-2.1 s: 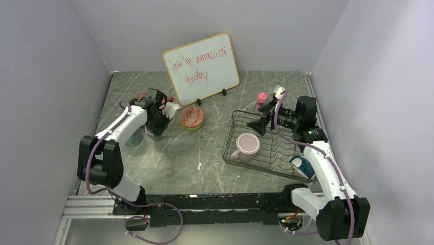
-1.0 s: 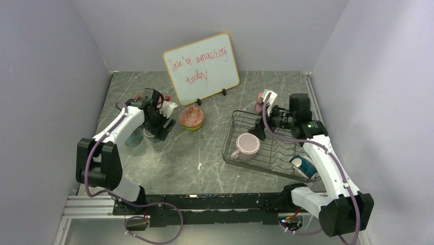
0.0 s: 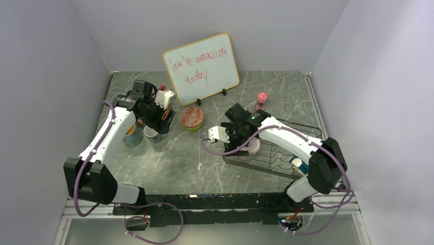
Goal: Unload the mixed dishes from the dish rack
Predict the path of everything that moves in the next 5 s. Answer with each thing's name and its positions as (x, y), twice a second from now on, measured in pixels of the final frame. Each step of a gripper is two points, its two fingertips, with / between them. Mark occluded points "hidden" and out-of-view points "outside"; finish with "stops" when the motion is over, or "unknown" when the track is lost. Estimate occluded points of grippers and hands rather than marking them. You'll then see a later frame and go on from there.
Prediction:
large pink mug: (247, 147) (250, 146) (253, 146) (253, 145) (253, 143) (245, 132) (248, 131) (245, 126) (237, 124) (236, 122) (233, 122)
robot's left gripper: (154, 122)/(168, 131) (155, 122)/(168, 131) (155, 122)/(168, 131) (155, 122)/(168, 131) (156, 120)/(169, 129) (163, 112)/(175, 120) (173, 110)/(183, 117) (203, 108)/(207, 118) (227, 115)/(227, 125) (232, 124)/(231, 129) (231, 128)/(231, 128)
robot's right gripper: (238, 155)/(235, 136) (240, 150)/(238, 136) (239, 151)/(239, 137) (237, 150)/(236, 142) (238, 144)/(237, 141) (244, 129)/(245, 125) (250, 130)/(251, 127) (250, 122)/(252, 118) (242, 117)/(244, 114) (241, 113)/(242, 110) (239, 117)/(243, 106)

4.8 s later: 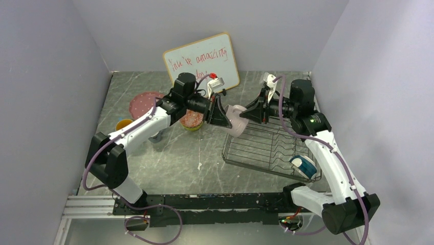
large pink mug: (236, 120) (228, 124) (197, 125) (164, 144) (146, 154) (144, 155) (142, 155) stops
robot's left gripper: (232, 126)/(232, 126) (224, 129)/(224, 130) (192, 130)/(192, 131) (152, 152)/(152, 153) (143, 164)/(144, 165) (139, 163)/(140, 164) (139, 157)/(142, 164) (133, 139)/(144, 154) (134, 123)/(148, 134) (139, 120)/(154, 128) (140, 116)/(155, 124)
robot's right gripper: (240, 113)/(241, 110) (243, 121)/(251, 101) (248, 123)/(259, 106) (248, 126)/(259, 110) (248, 127)/(259, 111) (248, 128)/(258, 112) (248, 129)/(258, 113) (261, 129)/(275, 116) (284, 144)/(302, 133) (293, 159)/(310, 146) (294, 165)/(310, 152)

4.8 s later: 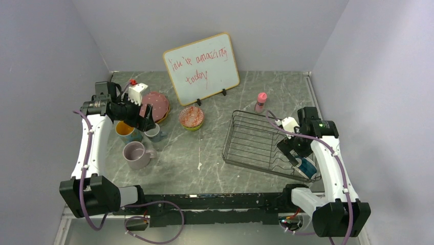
teal bowl with white interior: (303, 167) (303, 167) (303, 167) (304, 167) (306, 159) (307, 147) (295, 130) (269, 104) (249, 88) (239, 90) (233, 92)
robot's left gripper: (141, 118)/(155, 125) (141, 113)/(156, 120) (142, 114)/(156, 120) (142, 114)/(156, 120) (142, 114)/(156, 120) (143, 114)/(157, 119) (152, 107)/(165, 113) (171, 101)/(181, 104) (198, 87)/(207, 90) (215, 92)/(223, 91) (225, 94)/(229, 94)
robot's right gripper: (293, 164)/(310, 151) (296, 170)/(311, 157) (297, 172)/(311, 157) (298, 170)/(309, 159) (301, 165)/(312, 154) (304, 151)/(317, 139) (290, 132)/(303, 122) (267, 106)/(279, 98) (249, 87)/(257, 84) (239, 90)/(244, 89) (236, 92)/(240, 91)

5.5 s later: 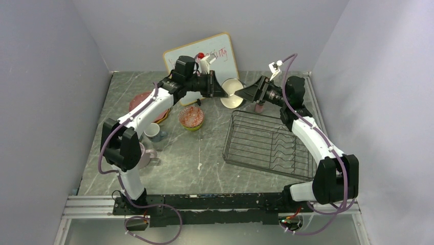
teal bowl with white interior: (233, 93) (224, 95) (215, 96) (200, 99) (189, 104) (190, 108) (191, 110) (192, 111) stops
robot's left gripper: (226, 95)/(227, 95) (221, 95)/(222, 95) (212, 94)/(213, 94) (186, 98)/(187, 99) (181, 105)/(182, 105) (181, 107)/(182, 107) (182, 109)/(183, 109) (184, 111)/(185, 111) (183, 112)/(184, 112) (182, 112)/(186, 114) (178, 109)/(189, 115)
robot's right gripper: (235, 92)/(240, 93) (231, 96)/(237, 95) (231, 100)/(240, 98) (242, 111)/(254, 100) (244, 124)/(255, 111) (244, 125)/(255, 112) (244, 126)/(255, 112) (244, 126)/(255, 113) stops

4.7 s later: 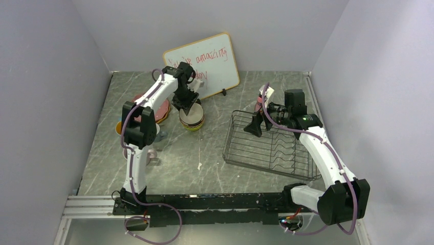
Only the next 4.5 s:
robot's left gripper: (181, 111)/(188, 115) (177, 103)/(189, 109) (156, 94)/(173, 100) (142, 95)/(160, 96) (131, 92)/(152, 94) (127, 92)/(149, 96) (127, 100)/(148, 104) stops
robot's right gripper: (244, 129)/(254, 115) (244, 129)/(254, 116) (251, 117)/(266, 106) (259, 102)/(278, 94) (265, 101)/(286, 93) (273, 106)/(295, 100) (278, 105)/(301, 100) stops

